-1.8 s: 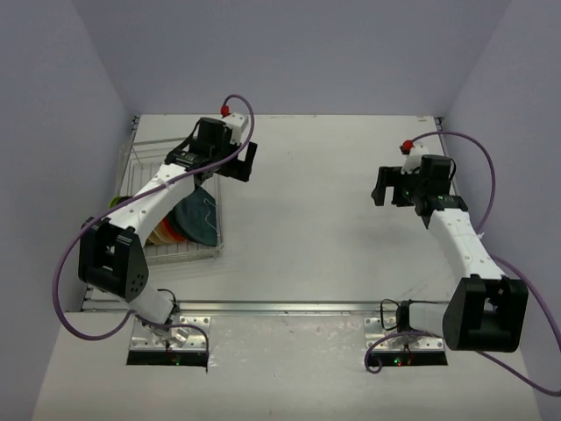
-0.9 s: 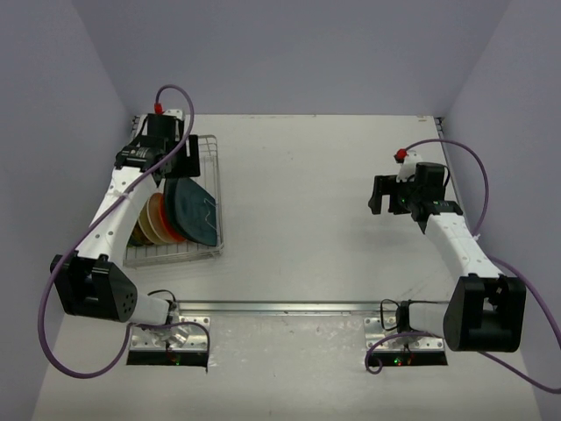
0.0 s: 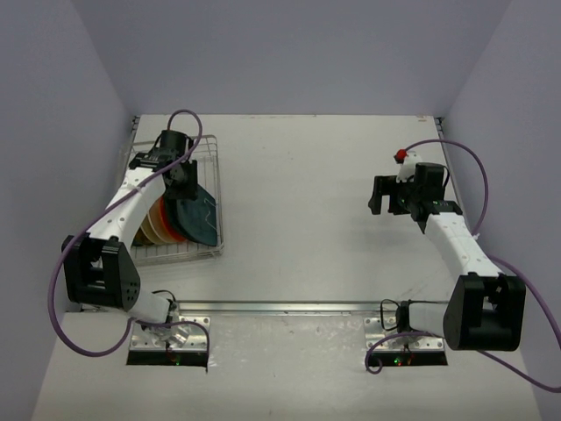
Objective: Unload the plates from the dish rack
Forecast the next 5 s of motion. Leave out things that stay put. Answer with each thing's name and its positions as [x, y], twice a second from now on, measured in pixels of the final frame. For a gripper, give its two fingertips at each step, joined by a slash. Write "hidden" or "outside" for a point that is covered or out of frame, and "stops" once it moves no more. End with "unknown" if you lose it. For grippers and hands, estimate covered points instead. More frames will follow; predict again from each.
teal square plate: [196, 211] [196, 207] [211, 196] [237, 190] [272, 193] [273, 189] [324, 168] [362, 150] [372, 147] stops
robot's left gripper: [184, 198]/[194, 198] [189, 197]/[193, 198] [174, 169]/[177, 170] [223, 178]/[225, 179] [259, 181]/[260, 181] [260, 177]/[261, 177] [233, 159]/[252, 155] [214, 153]/[238, 148] [202, 158]/[228, 154] [178, 168]/[208, 165] [157, 180]/[185, 179]
robot's right gripper: [370, 203]/[397, 202] [370, 203]/[397, 202] [365, 202]/[391, 201] [342, 189]/[359, 191] [298, 197]/[307, 196] [294, 194]/[295, 194] [344, 166]/[344, 166] [378, 157]/[378, 157] [388, 155]/[388, 155] [387, 147]/[394, 159] [396, 136]/[416, 148]

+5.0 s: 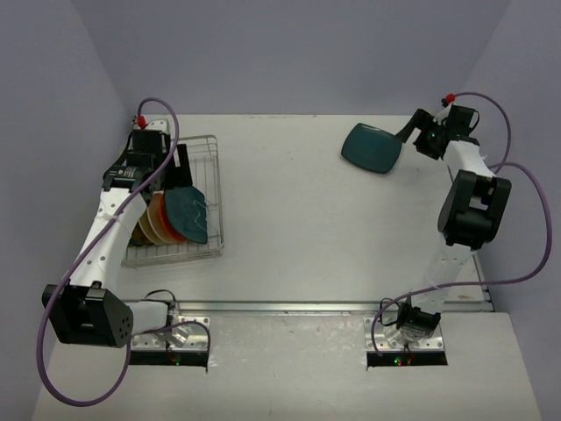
teal square plate: [186, 210] [186, 210] [189, 206] [183, 197] [215, 173] [251, 180] [272, 176] [357, 135] [384, 130] [382, 143] [381, 146]
robot's left gripper: [157, 180]/[185, 179] [167, 196]/[184, 195] [179, 196]/[182, 196] [171, 187]/[173, 187] [190, 162]/[193, 162] [233, 174]/[234, 173] [236, 176]/[248, 174] [211, 155]/[232, 149] [207, 158]/[229, 153] [206, 163]/[229, 158] [206, 165]/[229, 160]
robot's right gripper: [396, 136]/[416, 148] [377, 144]/[401, 148] [376, 146]/[400, 149] [368, 147]/[391, 149] [350, 154]/[366, 156] [291, 181]/[298, 177] [276, 186]/[277, 186] [360, 134]/[361, 136] [398, 138]/[399, 139] [391, 151]/[391, 152] [389, 148]/[393, 154]

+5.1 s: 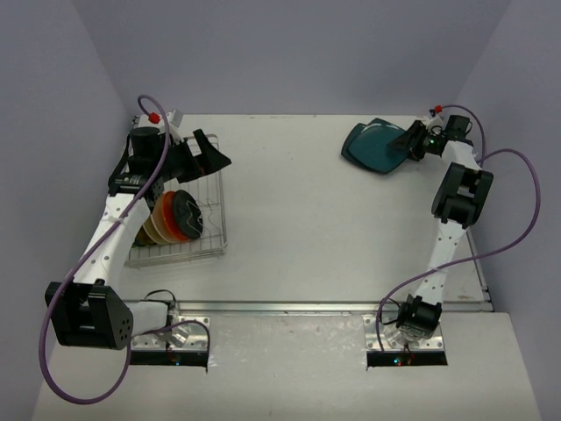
black round plate: [187, 215] [187, 215] [187, 215] [187, 215] [187, 215] [187, 215] [186, 208] [185, 172] [225, 185] [254, 200] [315, 186]
robot's left gripper: [206, 167]/[229, 161] [207, 169]/[230, 164] [202, 169]/[225, 163] [191, 170]/[217, 165] [161, 176]/[187, 174] [166, 198]/[182, 197] [177, 208]/[181, 207] [162, 176]/[162, 176] [223, 180]/[224, 180] [239, 189]/[239, 189] [205, 175]/[232, 181]
robot's right gripper: [389, 145]/[396, 152] [398, 145]/[415, 153] [386, 141]/[405, 146] [379, 139]/[400, 140] [396, 121]/[422, 119] [368, 166]/[392, 165] [366, 165]/[389, 165] [348, 166]/[369, 165] [296, 177]/[308, 167] [271, 189]/[272, 188] [315, 171]/[315, 171]

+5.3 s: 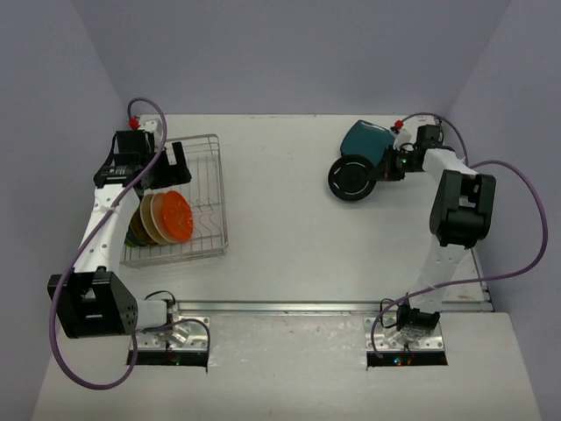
black round plate: [352, 178] [341, 189] stops
orange round plate: [177, 216] [177, 216] [175, 216] [169, 171] [229, 187] [251, 203] [252, 207] [254, 207] [280, 194] [334, 169] [340, 182]
robot's left gripper: [163, 179]/[192, 176] [160, 196]/[177, 194] [167, 208]/[170, 207] [155, 165]/[155, 165] [228, 183]/[228, 184] [238, 187]/[239, 187] [238, 196]/[238, 196] [239, 195]/[239, 195] [217, 183]/[240, 191] [184, 176]/[214, 178] [164, 183]/[193, 180]
robot's right gripper: [367, 178]/[367, 178] [358, 190]/[358, 190] [355, 189]/[361, 190] [352, 160]/[372, 161] [288, 163]/[295, 153] [266, 182]/[269, 176] [275, 156]/[278, 152] [265, 192]/[267, 186] [290, 172]/[290, 172] [352, 168]/[352, 168] [357, 179]/[357, 179]

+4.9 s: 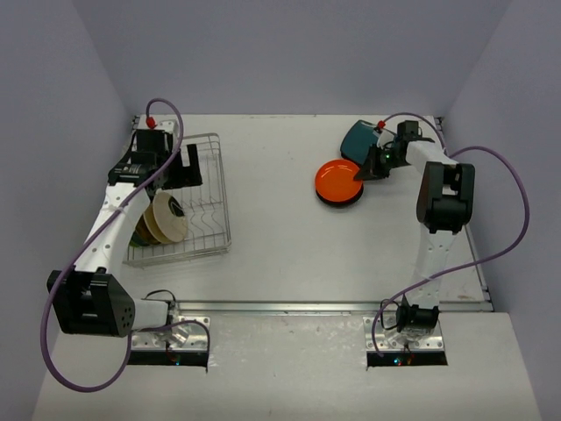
cream plate with dark patch: [170, 218] [170, 218] [169, 218] [168, 218] [168, 218] [170, 218] [164, 202] [200, 167] [256, 189] [275, 182] [310, 179]
robot's left gripper: [170, 180]/[200, 179] [163, 197]/[183, 194] [156, 204]/[178, 202] [155, 200]/[176, 197] [153, 199]/[172, 198] [155, 206]/[165, 205] [152, 195]/[153, 195] [187, 159]/[187, 159] [237, 176]/[237, 176] [219, 171]/[242, 178] [177, 174]/[205, 170]
robot's right gripper: [355, 179]/[355, 179] [357, 182]/[358, 182] [354, 183]/[363, 185] [351, 177]/[369, 181] [352, 174]/[370, 176] [348, 172]/[367, 173] [347, 171]/[366, 171] [318, 172]/[332, 166] [274, 183]/[283, 176] [281, 179]/[281, 179] [357, 177]/[357, 177]

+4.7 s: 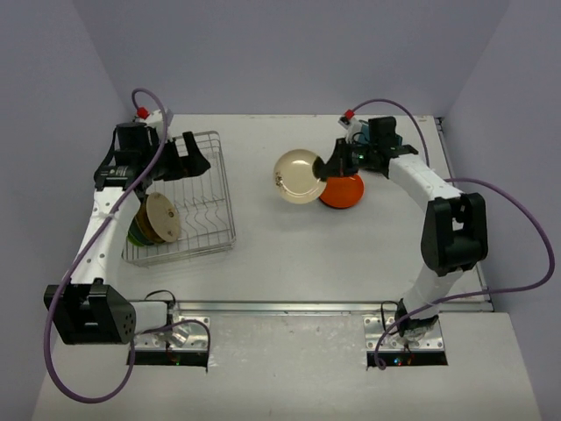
cream plate with dark patch: [300, 176] [320, 180] [339, 185] stops
cream plate with small motifs: [163, 218] [163, 218] [163, 218] [163, 218] [163, 218] [163, 218] [163, 218] [163, 218] [163, 218] [162, 217] [186, 201]
robot's left gripper: [184, 167]/[211, 166] [172, 174]/[202, 170] [152, 189]/[182, 185] [140, 196]/[162, 194] [147, 207]/[161, 206] [147, 200]/[149, 200] [134, 164]/[146, 164] [147, 196]/[162, 195] [144, 206]/[155, 205] [145, 210]/[145, 210] [128, 172]/[128, 172]
robot's right gripper: [319, 174]/[319, 174] [357, 182]/[357, 182] [354, 181]/[365, 184] [357, 167]/[377, 169] [353, 168]/[376, 167] [352, 167]/[375, 164] [326, 177]/[347, 168] stops

